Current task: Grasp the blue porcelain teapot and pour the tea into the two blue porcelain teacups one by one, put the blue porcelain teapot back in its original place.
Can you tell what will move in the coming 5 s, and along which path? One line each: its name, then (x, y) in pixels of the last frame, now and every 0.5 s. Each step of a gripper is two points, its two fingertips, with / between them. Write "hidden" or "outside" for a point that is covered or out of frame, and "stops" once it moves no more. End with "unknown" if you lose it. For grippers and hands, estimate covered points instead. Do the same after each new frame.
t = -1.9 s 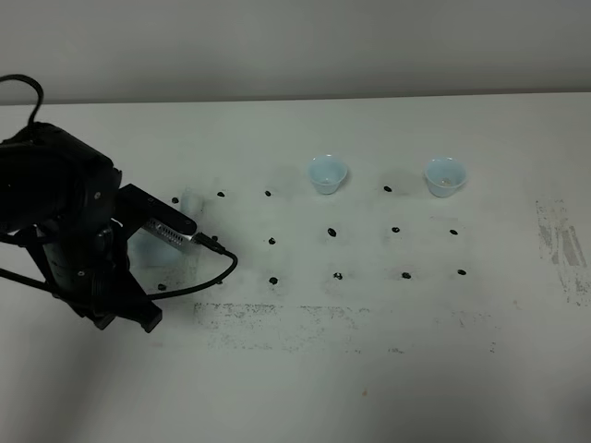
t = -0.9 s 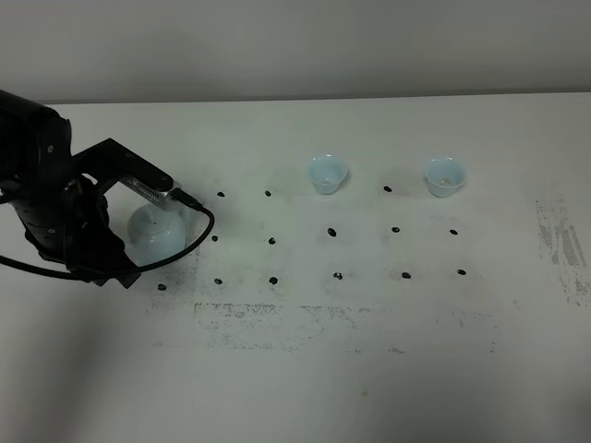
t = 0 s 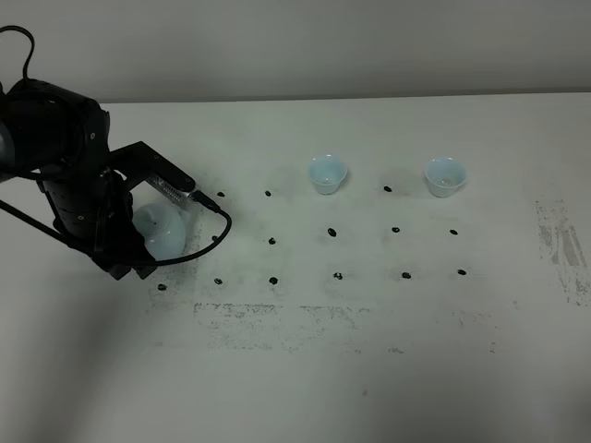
black robot gripper: (118, 268)/(143, 268) (124, 261)/(144, 262) (127, 258)/(145, 259) (127, 259)/(145, 261) (127, 260)/(145, 262) (127, 259)/(145, 262) (127, 259)/(145, 262) (129, 258)/(144, 262) (130, 256)/(142, 261) stops

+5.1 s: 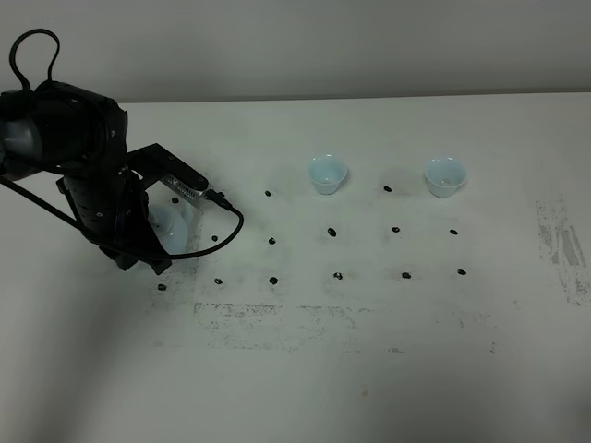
blue porcelain teapot: (161, 230) (168, 229) (169, 220) (180, 210) (191, 201) (203, 173) (230, 146) (267, 143) (275, 139) (280, 136) (285, 132)
black robot gripper: (133, 254)/(139, 258) (139, 252)/(146, 257) (139, 241)/(145, 246) (146, 225)/(152, 231) (153, 210)/(159, 216) (164, 179)/(170, 185) (194, 149)/(199, 155) (234, 145)/(238, 151) (242, 139)/(246, 145) (246, 132)/(249, 138) (252, 123)/(253, 130)

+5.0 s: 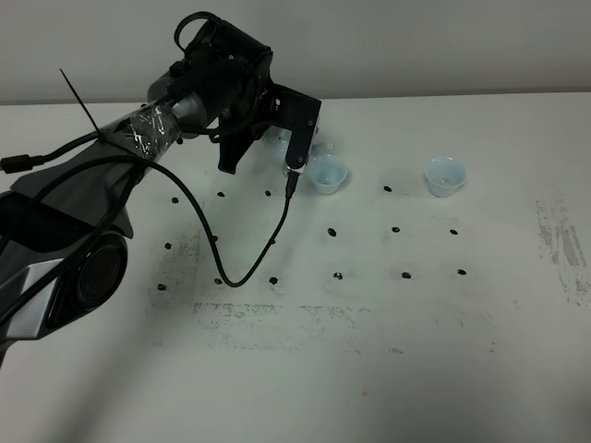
blue porcelain teapot: (285, 132) (282, 128) (280, 118) (281, 120) (282, 116) (288, 115) (292, 115) (295, 115) stops
black robot gripper: (252, 123)/(253, 130) (250, 116)/(250, 123) (251, 102)/(249, 110) (255, 101)/(252, 108) (259, 95)/(255, 101) (265, 93)/(261, 99) (269, 92)/(265, 99) (273, 92)/(269, 98) stops

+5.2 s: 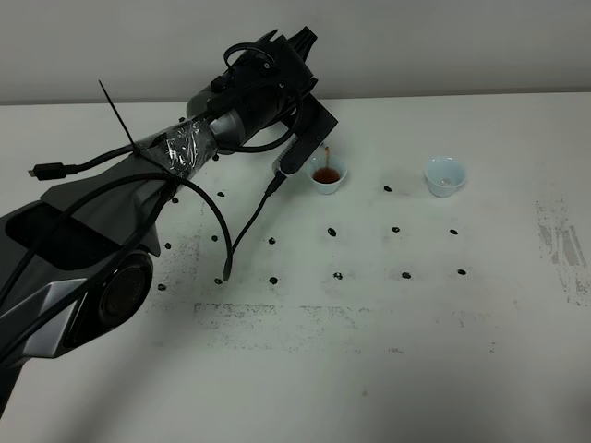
blue porcelain teapot: (297, 113) (297, 112) (296, 112) (297, 112) (297, 113) (297, 114) (296, 111) (295, 103) (309, 80) (372, 150) (317, 207)
black robot gripper: (275, 90)/(272, 96) (275, 89)/(272, 96) (275, 89)/(272, 95) (275, 89)/(272, 95) (275, 90)/(272, 96) (275, 91)/(272, 97) (270, 94)/(268, 101) (260, 99)/(262, 107) (274, 94)/(281, 100) (337, 162)/(343, 168) (286, 219)/(293, 225)

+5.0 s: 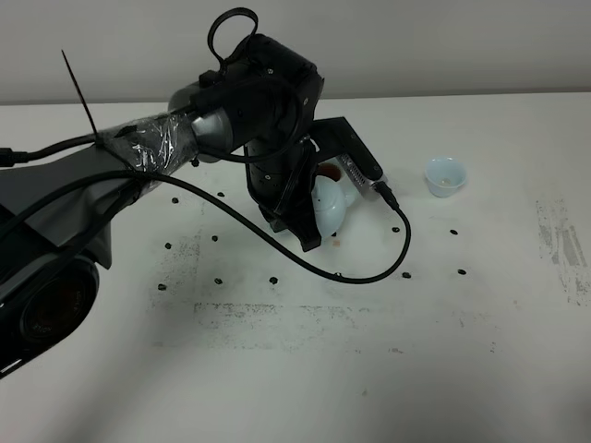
blue porcelain teapot: (318, 206) (320, 212) (342, 174) (376, 130) (388, 120) (388, 123) (389, 125) (392, 125) (398, 124) stops
black robot gripper: (286, 218)/(293, 223) (288, 223)/(294, 229) (308, 180)/(314, 186) (341, 130)/(344, 136) (353, 114)/(356, 122) (355, 114)/(357, 121) (357, 114)/(358, 121) (361, 112)/(361, 119) (368, 108)/(367, 115) (371, 106)/(369, 113) (374, 103)/(372, 110)

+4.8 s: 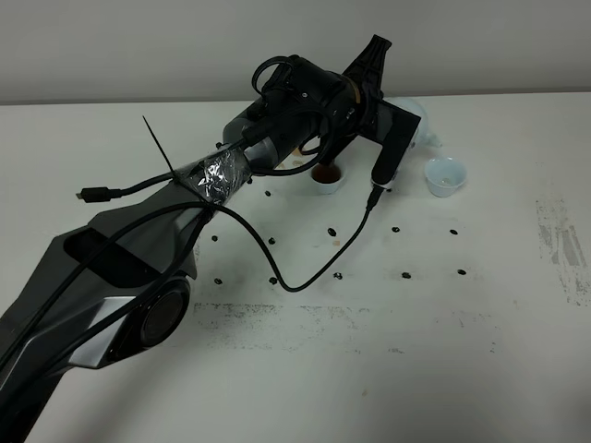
blue porcelain teapot: (400, 125) (403, 121) (409, 119) (413, 112) (415, 107) (417, 107) (423, 103) (425, 100) stops
black robot gripper: (373, 104)/(370, 112) (377, 100)/(374, 106) (385, 98)/(382, 105) (389, 91)/(385, 98) (391, 86)/(387, 92) (396, 84)/(392, 90) (403, 80)/(399, 85) (406, 77)/(401, 83) stops

